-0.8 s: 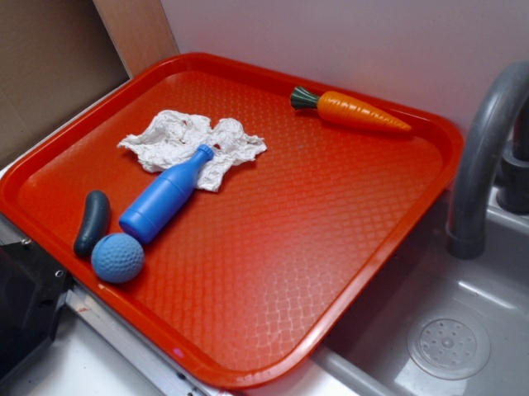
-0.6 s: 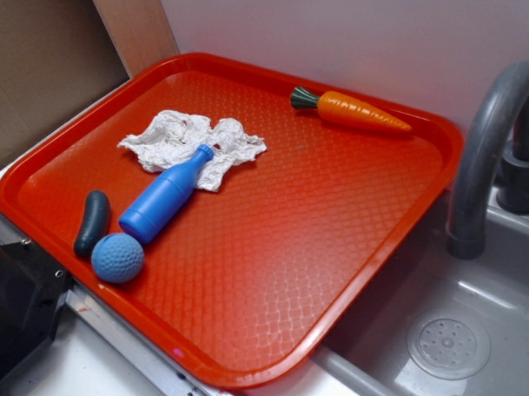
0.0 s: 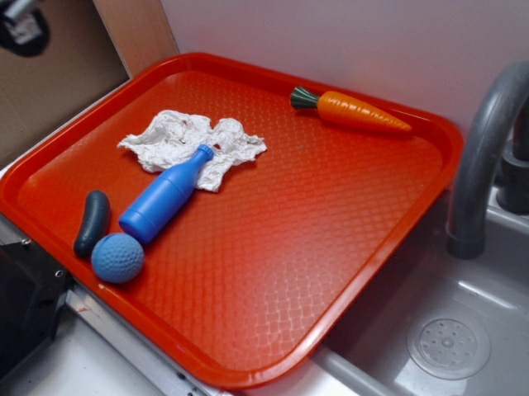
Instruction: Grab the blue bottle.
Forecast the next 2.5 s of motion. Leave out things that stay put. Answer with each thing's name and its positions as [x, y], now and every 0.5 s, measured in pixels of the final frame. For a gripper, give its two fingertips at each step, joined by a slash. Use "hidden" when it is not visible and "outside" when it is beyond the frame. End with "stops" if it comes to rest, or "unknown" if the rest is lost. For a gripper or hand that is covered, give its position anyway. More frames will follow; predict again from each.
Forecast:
robot's right gripper: [9, 21]/[55, 35] [67, 104]/[122, 125] [98, 143]/[151, 164] [130, 176]/[179, 199] [165, 203]/[207, 226] [145, 183]/[183, 205]

